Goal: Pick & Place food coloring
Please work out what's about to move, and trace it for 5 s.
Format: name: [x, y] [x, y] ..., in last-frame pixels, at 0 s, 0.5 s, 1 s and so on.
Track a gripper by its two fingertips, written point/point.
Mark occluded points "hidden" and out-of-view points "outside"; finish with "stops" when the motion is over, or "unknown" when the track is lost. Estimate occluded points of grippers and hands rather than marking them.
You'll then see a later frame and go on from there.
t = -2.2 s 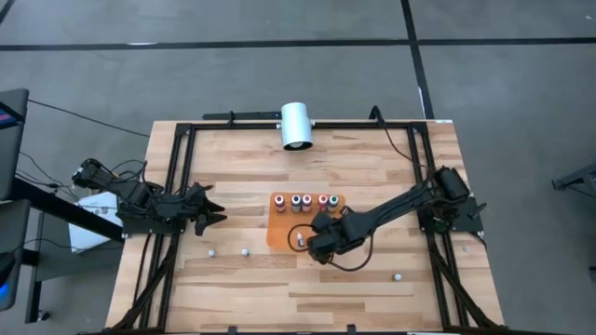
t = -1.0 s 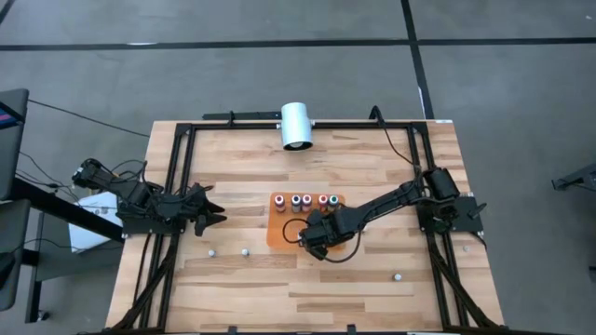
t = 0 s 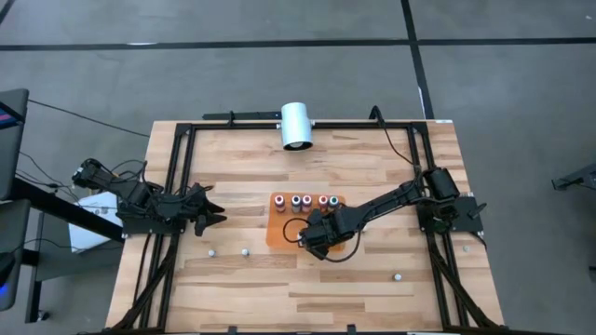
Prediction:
robot's left gripper: [225, 211]/[227, 218] [225, 211]/[227, 218] [225, 211]/[227, 218] [225, 211]/[227, 218] [225, 211]/[227, 218] [226, 211]/[227, 218] [226, 210]/[227, 218] [228, 208]/[229, 216] [231, 210]/[229, 219] [231, 221]/[228, 229] [231, 222]/[229, 231]
robot's right gripper: [322, 237]/[329, 226] [323, 238]/[329, 228] [321, 230]/[328, 219] [345, 234]/[353, 224] [355, 232]/[362, 224] [367, 220]/[372, 213] [377, 198]/[381, 193] [370, 197]/[372, 194] [364, 199]/[365, 197] [368, 192]/[368, 192] [372, 190]/[372, 190]

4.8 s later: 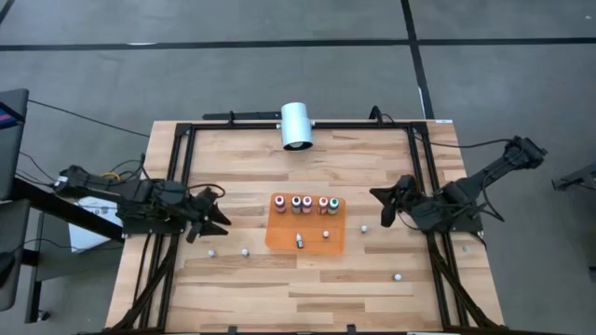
robot's left gripper: [232, 225]/[229, 233] [232, 221]/[230, 231] [234, 223]/[232, 233] [235, 226]/[235, 236] [238, 230]/[238, 241] [238, 239]/[237, 249] [239, 245]/[238, 256] [243, 246]/[243, 257] [247, 248]/[246, 259] [248, 248]/[247, 259] [247, 253]/[247, 257]
robot's right gripper: [370, 190]/[370, 190] [379, 184]/[379, 184] [388, 180]/[388, 180] [382, 190]/[383, 190] stops

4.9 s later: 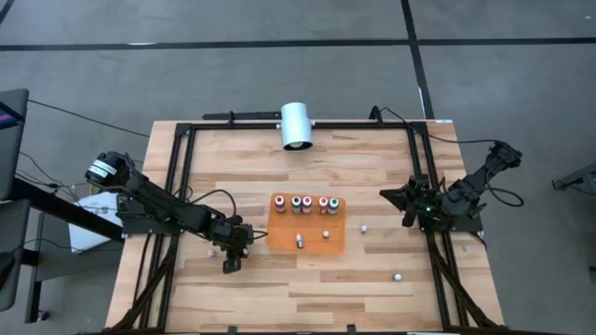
small white-capped food coloring bottle: [245, 252] [246, 252] [250, 251] hidden [278, 227] hidden hidden hidden hidden hidden hidden
robot's left gripper: [247, 251]/[247, 257] [246, 255]/[246, 259] [258, 249]/[257, 254] [273, 235]/[272, 240] [282, 226]/[282, 230] [289, 229]/[288, 233] [286, 225]/[286, 229] [287, 223]/[286, 231] [285, 221]/[284, 230] [275, 222]/[275, 231] [258, 223]/[259, 232]

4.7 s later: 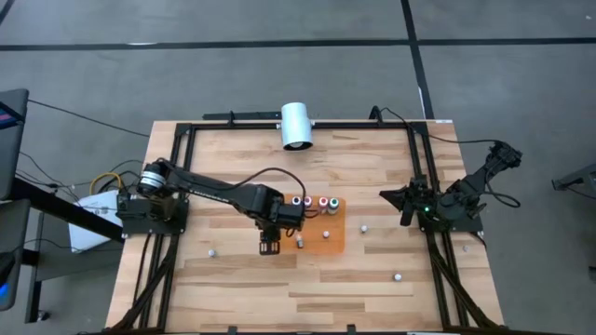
robot's left gripper: [273, 224]/[273, 234] [243, 223]/[245, 231] [217, 230]/[221, 238] [206, 239]/[211, 246] [206, 245]/[211, 251] [208, 243]/[213, 250] [208, 244]/[214, 251] [209, 247]/[214, 253] [209, 249]/[214, 256] stops

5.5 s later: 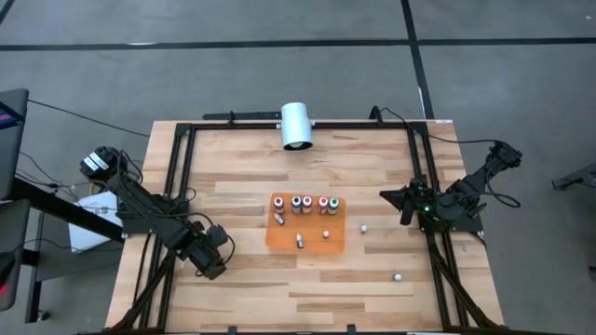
robot's left gripper: [215, 253]/[217, 257] [234, 252]/[234, 256] [238, 255]/[238, 259] [261, 235]/[262, 240] [279, 233]/[279, 238] [286, 229]/[286, 234] [287, 230]/[286, 235] [290, 228]/[290, 233] [288, 228]/[288, 233] stops

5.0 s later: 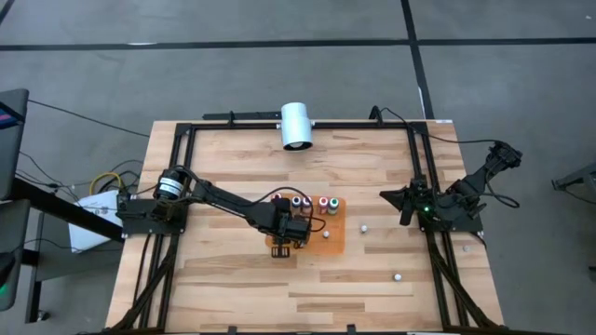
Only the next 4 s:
robot's left gripper: [286, 226]/[286, 234] [286, 223]/[286, 234] [291, 219]/[291, 232] [290, 218]/[289, 231] [289, 191]/[290, 205] [259, 185]/[262, 197] [237, 187]/[238, 197] [236, 195]/[236, 204] [238, 199]/[237, 208]

